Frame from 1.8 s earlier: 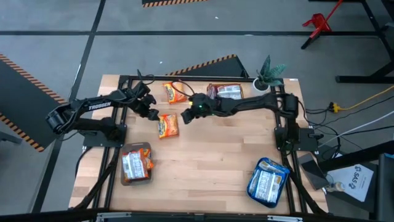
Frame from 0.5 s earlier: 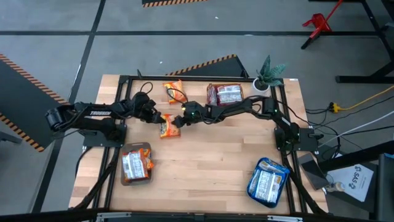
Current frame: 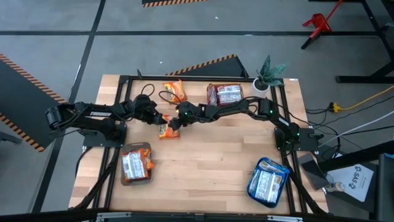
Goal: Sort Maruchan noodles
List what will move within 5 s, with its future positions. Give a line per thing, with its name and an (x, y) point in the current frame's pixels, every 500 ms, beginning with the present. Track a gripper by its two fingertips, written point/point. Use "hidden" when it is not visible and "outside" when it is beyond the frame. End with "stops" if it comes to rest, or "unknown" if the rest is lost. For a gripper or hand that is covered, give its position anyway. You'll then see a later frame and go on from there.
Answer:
orange noodle packet: (169, 127) (166, 130) (159, 130) (149, 136) (144, 147) (139, 152) (139, 154) (141, 157) (142, 160) (144, 160) (146, 161)
robot's left gripper: (163, 122)/(168, 123) (165, 126)/(169, 124) (167, 120)/(168, 117) (156, 124)/(156, 120) (139, 137)/(142, 135) (135, 142)/(137, 140) (129, 147)/(132, 146) (133, 143)/(136, 143) (141, 144)/(144, 145) (141, 150)/(144, 152) (141, 157)/(144, 160)
robot's right gripper: (169, 126)/(174, 124) (169, 129)/(171, 128) (164, 127)/(166, 126) (152, 135)/(154, 133) (145, 150)/(147, 148) (146, 158)/(146, 155) (147, 160)/(147, 156) (150, 168)/(149, 164) (151, 170)/(150, 166) (150, 169)/(149, 164) (154, 167)/(153, 162)

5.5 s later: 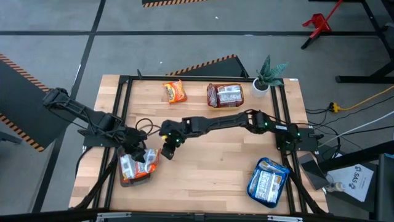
orange noodle packet: (148, 161) (142, 165) (137, 169) (135, 173) (144, 176) (149, 178) stops
gray tray with orange noodle packets: (135, 165) (131, 169) (127, 173) (124, 176) stops
robot's left gripper: (140, 158)/(144, 162) (139, 161)/(144, 164) (136, 149)/(140, 149) (137, 145)/(142, 146) (142, 147)/(146, 148) (142, 145)/(146, 146) (142, 146)/(144, 149) (140, 148)/(141, 153) (136, 146)/(138, 150) (137, 157)/(139, 163) (135, 162)/(137, 168)
robot's right gripper: (162, 154)/(163, 150) (155, 157)/(157, 154) (145, 158)/(146, 154) (141, 164)/(140, 159) (138, 163)/(137, 158) (160, 154)/(160, 149) (157, 167)/(157, 159) (148, 187)/(148, 173) (151, 192)/(151, 178) stops

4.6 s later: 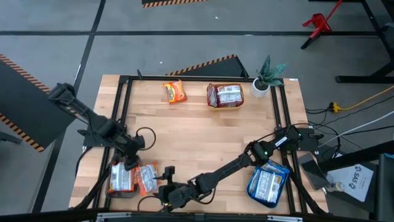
orange noodle packet: (148, 179) (148, 179) (148, 178) (153, 167) (156, 161) (156, 160) (157, 158) stops
robot's left gripper: (135, 158)/(137, 165) (136, 162)/(138, 168) (138, 164)/(140, 170) (141, 163)/(142, 169) (145, 159)/(147, 165) (149, 154)/(151, 161) (146, 150)/(148, 157) stops
robot's right gripper: (153, 192)/(154, 178) (154, 191)/(153, 178) (152, 188)/(152, 176) (155, 162)/(160, 152) (154, 170)/(158, 158) (160, 188)/(162, 175) (162, 183)/(163, 170) (165, 164)/(173, 154) (160, 160)/(170, 154) (159, 159)/(168, 154) (156, 156)/(160, 153)

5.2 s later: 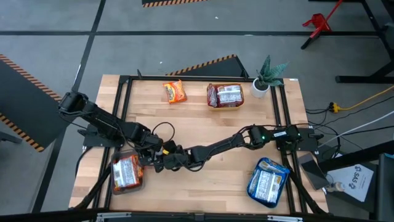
orange noodle packet: (155, 156) (154, 154) (145, 151) (129, 139) (134, 149) (137, 158) (134, 153) (133, 153) (135, 154) (138, 154) (139, 155)
gray tray with orange noodle packets: (127, 172) (127, 172) (127, 172) (127, 172) (127, 172) (132, 170) (134, 172) stops
robot's left gripper: (145, 150)/(147, 157) (145, 143)/(147, 150) (135, 130)/(137, 137) (126, 111)/(128, 116) (124, 104)/(127, 109) (126, 107)/(129, 112) (127, 107)/(130, 112) (127, 104)/(131, 110) stops
robot's right gripper: (156, 156)/(158, 155) (159, 154)/(159, 153) (149, 151)/(149, 150) (138, 141)/(138, 140) (140, 147)/(140, 146) (147, 158)/(147, 157) (142, 151)/(142, 151) (141, 153)/(141, 152) (142, 154)/(142, 151) (143, 152)/(143, 147) (146, 156)/(146, 151)

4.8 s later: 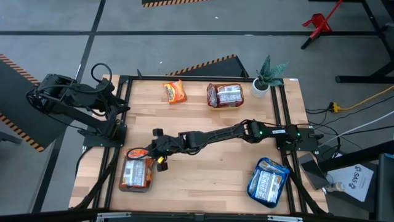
robot's right gripper: (146, 155)/(145, 150) (148, 158)/(147, 150) (149, 158)/(149, 147) (151, 155)/(151, 154) (153, 153)/(153, 152) (146, 155)/(146, 149) (150, 163)/(150, 151) (151, 153)/(151, 152) (152, 153)/(152, 152) (149, 162)/(150, 151) (152, 156)/(152, 155)

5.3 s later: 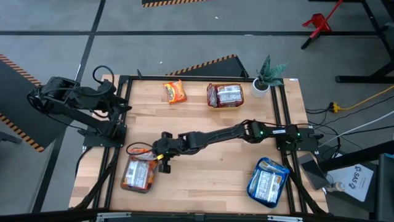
robot's left gripper: (129, 102)/(132, 108) (129, 102)/(132, 108) (129, 102)/(132, 108) (130, 103)/(134, 108) (136, 98)/(141, 103) (165, 84)/(170, 87) (166, 78)/(170, 78) (164, 86)/(169, 86) (161, 85)/(167, 86) (175, 87)/(177, 88) (181, 97)/(181, 97)
robot's right gripper: (154, 155)/(154, 155) (160, 156)/(160, 156) (160, 156)/(160, 154) (156, 152)/(157, 145) (172, 95)/(176, 89) (184, 73)/(189, 68) (182, 77)/(189, 73) (180, 77)/(187, 74) (180, 77)/(187, 75) (181, 76)/(188, 74) (196, 60)/(203, 59)

